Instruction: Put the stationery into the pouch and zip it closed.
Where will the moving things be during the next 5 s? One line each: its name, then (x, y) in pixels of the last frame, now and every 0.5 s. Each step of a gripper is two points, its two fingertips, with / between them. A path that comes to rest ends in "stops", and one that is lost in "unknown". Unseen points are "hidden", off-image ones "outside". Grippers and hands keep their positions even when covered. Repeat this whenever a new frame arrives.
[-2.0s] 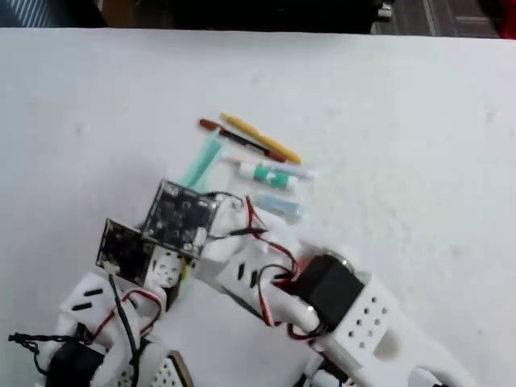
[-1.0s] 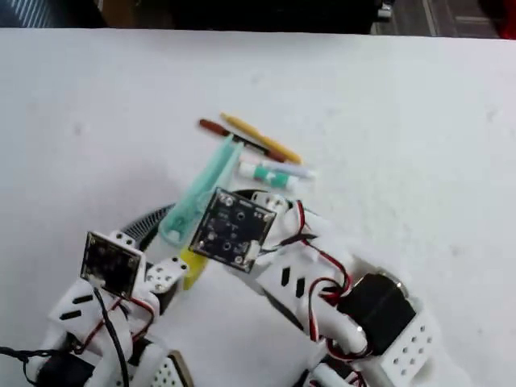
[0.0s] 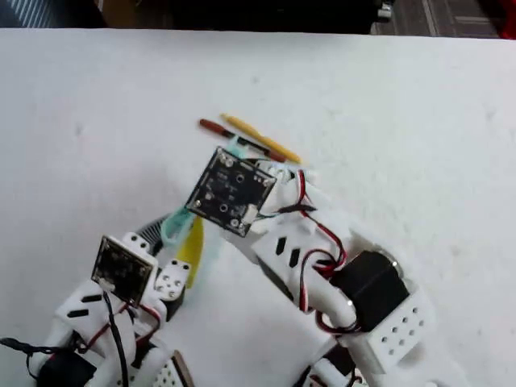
translucent mint zip pouch: (203, 211) (203, 213) (202, 212) (202, 212) (191, 201) (175, 198) (175, 198) (184, 203) (179, 202) (178, 202) (189, 205)
yellow pen: (261, 138) (261, 138) hidden hidden (261, 138) (261, 138) (261, 138) (261, 138) (263, 137) (275, 136) (296, 96)
left gripper: (200, 214)/(185, 210) (200, 214)/(185, 210) (200, 214)/(185, 210) (200, 214)/(185, 210) (179, 195)/(164, 195) (156, 189)/(141, 192) (156, 189)/(141, 192) (200, 211)/(151, 198) (202, 207)/(146, 193) (203, 206)/(145, 192) (224, 224)/(170, 203)
right gripper: (205, 176)/(210, 168) (228, 148)/(233, 143) (238, 136)/(243, 131) (238, 135)/(243, 130) (232, 149)/(295, 105) (255, 127)/(297, 106) (249, 139)/(279, 120) (248, 145)/(272, 127) (255, 142)/(268, 131) (271, 139)/(278, 133) (297, 103)/(304, 98)

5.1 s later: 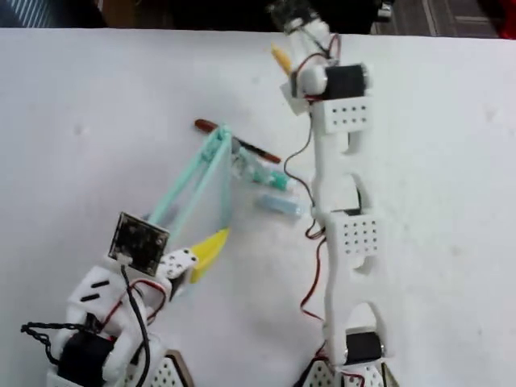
translucent mint zip pouch: (192, 206) (192, 206) (192, 206) (192, 206) (192, 206) (193, 207) (196, 209) (197, 209) (195, 208) (188, 207) (163, 201)
yellow pen: (301, 86) (313, 25) (276, 18) (198, 73) (178, 48) (178, 57) (175, 106) (168, 159) hidden hidden hidden
left gripper: (229, 228)/(176, 206) (230, 228)/(176, 206) (230, 228)/(176, 206) (231, 228)/(176, 206) (231, 228)/(176, 206) (231, 228)/(176, 206) (231, 228)/(176, 206) (231, 228)/(176, 206) (231, 228)/(176, 206) (206, 215)/(172, 204) (166, 198)/(152, 196)
right gripper: (302, 94)/(310, 90) (307, 32)/(320, 28) (271, 41)/(290, 36) (204, 112)/(221, 104) (177, 92)/(195, 89) (174, 94)/(193, 92) (172, 139)/(189, 134) (156, 179)/(176, 162) (166, 176)/(199, 148) (251, 108)/(301, 88) (265, 99)/(317, 84)

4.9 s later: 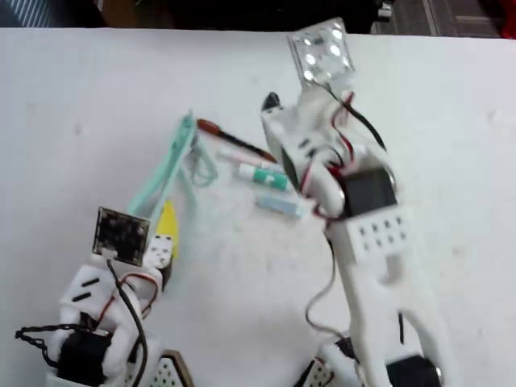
translucent mint zip pouch: (165, 202) (156, 200) (156, 200) (156, 200) (156, 200) (171, 199) (185, 196) (189, 195) (192, 197) stops
yellow pen: hidden hidden hidden hidden (160, 219) (178, 217) (194, 213) (199, 212) (201, 215) stops
black marker with red cap: (238, 141) (238, 141) (239, 141) (240, 141) (241, 140) (241, 140) (241, 140) (241, 140) (250, 138) (257, 135) (259, 133)
pink and lavender pen: (264, 165) (264, 165) (264, 168) (264, 171) (264, 174) stops
green and white glue stick: (267, 177) (267, 177) (265, 181) (263, 185) (261, 189) stops
left gripper: (169, 199)/(155, 197) (155, 193)/(141, 195) (155, 194)/(141, 195) (155, 194)/(141, 195) (156, 194)/(141, 195) (174, 193)/(159, 194) (189, 192)/(173, 193) (194, 192)/(178, 193) (202, 197)/(179, 193) (210, 202)/(179, 193) (214, 204)/(179, 193)
right gripper: (272, 94)/(327, 79) (237, 121)/(279, 102) (237, 129)/(268, 114) (237, 137)/(256, 126) (237, 144)/(245, 137) (238, 144)/(246, 137) (238, 144)/(246, 137) (238, 144)/(246, 137) (247, 142)/(255, 136) (254, 140)/(262, 133) (256, 138)/(264, 131)

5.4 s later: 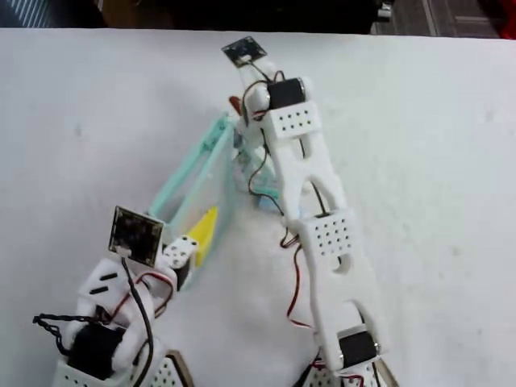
black marker with red cap: (260, 131) (260, 118) (260, 105) (288, 99) (317, 95) (330, 129) (296, 150) (244, 154) (170, 148) (150, 152) (170, 163)
left gripper: (217, 206)/(179, 193) (217, 206)/(181, 194) (217, 206)/(182, 194) (217, 206)/(183, 194) (217, 206)/(183, 194) (217, 206)/(183, 194) (217, 206)/(183, 194) (215, 206)/(179, 196) (221, 213)/(185, 199) stops
right gripper: (258, 136)/(266, 130) (260, 127)/(268, 120) (262, 117)/(271, 111) (289, 113)/(300, 108) (316, 118)/(331, 113) (327, 151)/(343, 145) (293, 165)/(308, 157) (241, 173)/(256, 159) (170, 167)/(184, 152) (150, 167)/(162, 154) (166, 174)/(177, 162)

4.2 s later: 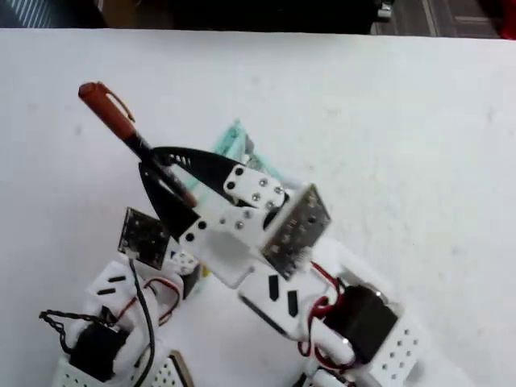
translucent mint zip pouch: (203, 203) (202, 203) (202, 203) (188, 199) (175, 194) (167, 192) (167, 192) (167, 192) (167, 192) (167, 192) (172, 193)
black marker with red cap: (139, 145) (158, 156) (177, 168) (181, 189) (185, 210) (187, 223) (187, 223) (187, 223) (187, 223) (187, 223) hidden
pink and lavender pen: (264, 176) (264, 176) (264, 176) (264, 176) (264, 176) (264, 176) (264, 176) (264, 177) (265, 179) (274, 169) (274, 149)
left gripper: (224, 216)/(189, 200) (223, 215)/(188, 198) (223, 214)/(187, 197) (207, 206)/(166, 195) (191, 198)/(145, 194) (181, 193)/(132, 193) (181, 193)/(132, 193) (181, 193)/(132, 193) (181, 193)/(132, 193) (181, 193)/(132, 193) (191, 197)/(141, 195)
right gripper: (140, 163)/(152, 149) (156, 170)/(168, 157) (173, 177)/(183, 165) (206, 164)/(229, 148) (240, 150)/(275, 131) (254, 153)/(290, 133) (248, 169)/(275, 152) (251, 177)/(270, 163) (257, 180)/(267, 170) (269, 172)/(277, 165) (268, 155)/(278, 146)

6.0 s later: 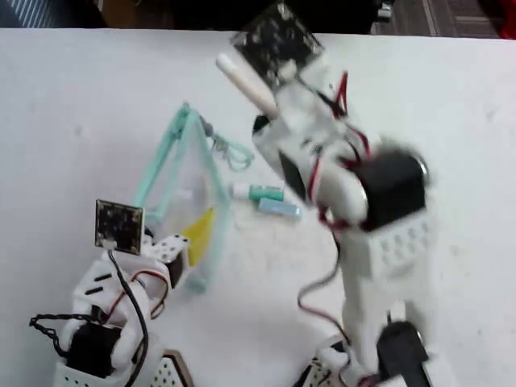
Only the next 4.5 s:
translucent mint zip pouch: (184, 195) (199, 200) (202, 202) (202, 202) (202, 202) (202, 202) (202, 202) (202, 202) (206, 203) (207, 203)
pink and lavender pen: (270, 105) (274, 126) (256, 137) (250, 147) (239, 147) (224, 134) (209, 125) (183, 116) (192, 136) hidden
left gripper: (214, 208)/(161, 198) (230, 222)/(183, 201) (234, 225)/(187, 202) stops
right gripper: (259, 117)/(275, 103) (266, 136)/(281, 123) (245, 144)/(264, 131) (234, 149)/(253, 134) (217, 146)/(235, 129) (201, 128)/(224, 112) (189, 120)/(214, 109) (166, 115)/(188, 106) (177, 140)/(198, 129) (219, 134)/(268, 109)

